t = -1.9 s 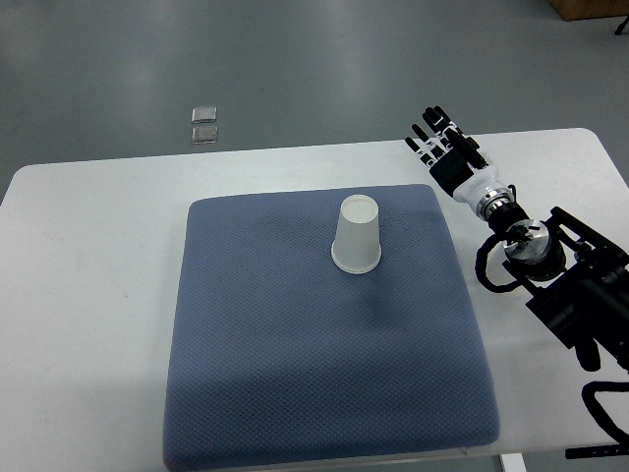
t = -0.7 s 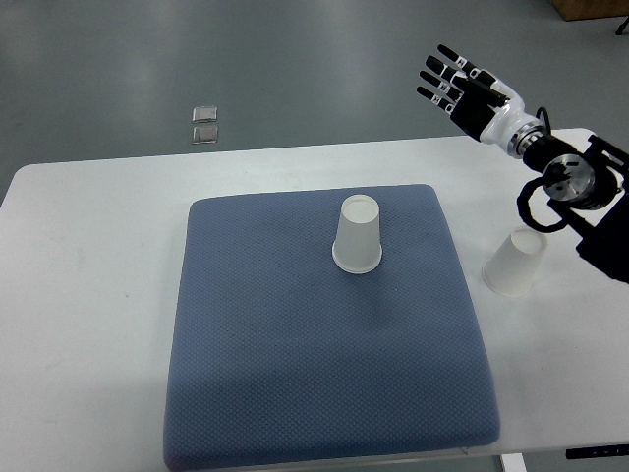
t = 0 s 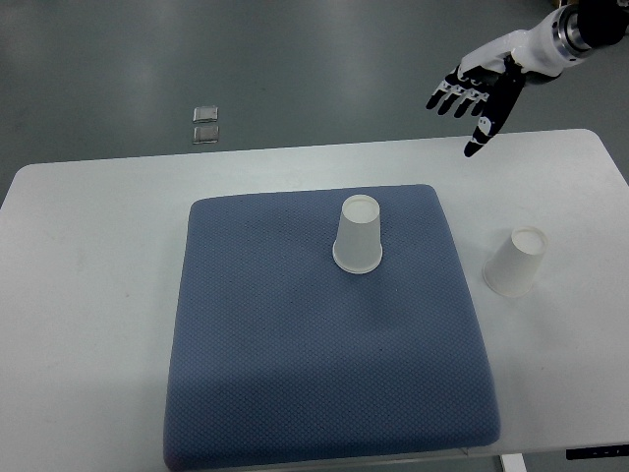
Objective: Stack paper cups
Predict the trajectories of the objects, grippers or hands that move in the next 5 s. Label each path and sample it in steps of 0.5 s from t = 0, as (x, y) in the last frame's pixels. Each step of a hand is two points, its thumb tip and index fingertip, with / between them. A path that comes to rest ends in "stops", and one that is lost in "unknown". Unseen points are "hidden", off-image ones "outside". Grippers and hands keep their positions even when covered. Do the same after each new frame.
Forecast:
white paper cup: (514, 262) (514, 262) (514, 262) (514, 262) (514, 262) (514, 262) (514, 262) (510, 256) (500, 188) (513, 105) (447, 112)
black and white robot hand: (467, 154)/(428, 107) (590, 152)/(530, 108) (570, 180)/(525, 134) (538, 233)/(503, 188) (534, 259)/(505, 215) (530, 265)/(502, 220) (528, 271)/(501, 226) (525, 263)/(504, 230) (519, 195)/(492, 162) (541, 110)/(503, 75) (472, 117)/(435, 81)

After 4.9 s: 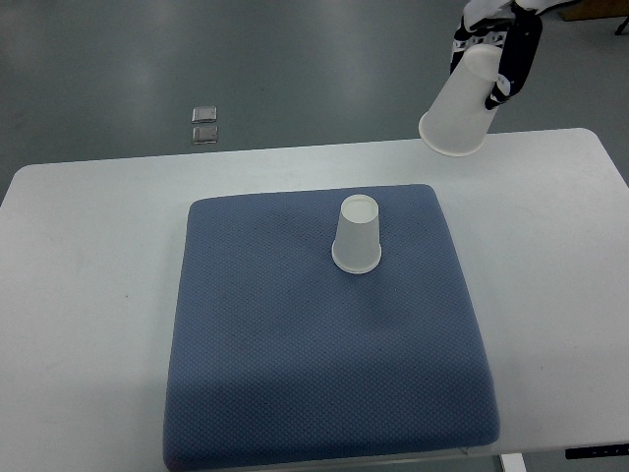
white paper cup: (462, 102) (386, 150) (343, 181) (348, 188) (359, 188) (366, 190) (366, 196) (357, 231) stops
black and white robot hand: (488, 107)/(451, 72) (406, 154)/(371, 119) (360, 185)/(326, 150) (365, 192)/(331, 158) (375, 193)/(343, 160) (382, 195)/(351, 162) (383, 203)/(353, 168) (380, 209)/(351, 172) (355, 147)/(345, 102) (371, 69)/(382, 40) (433, 58)/(429, 38)

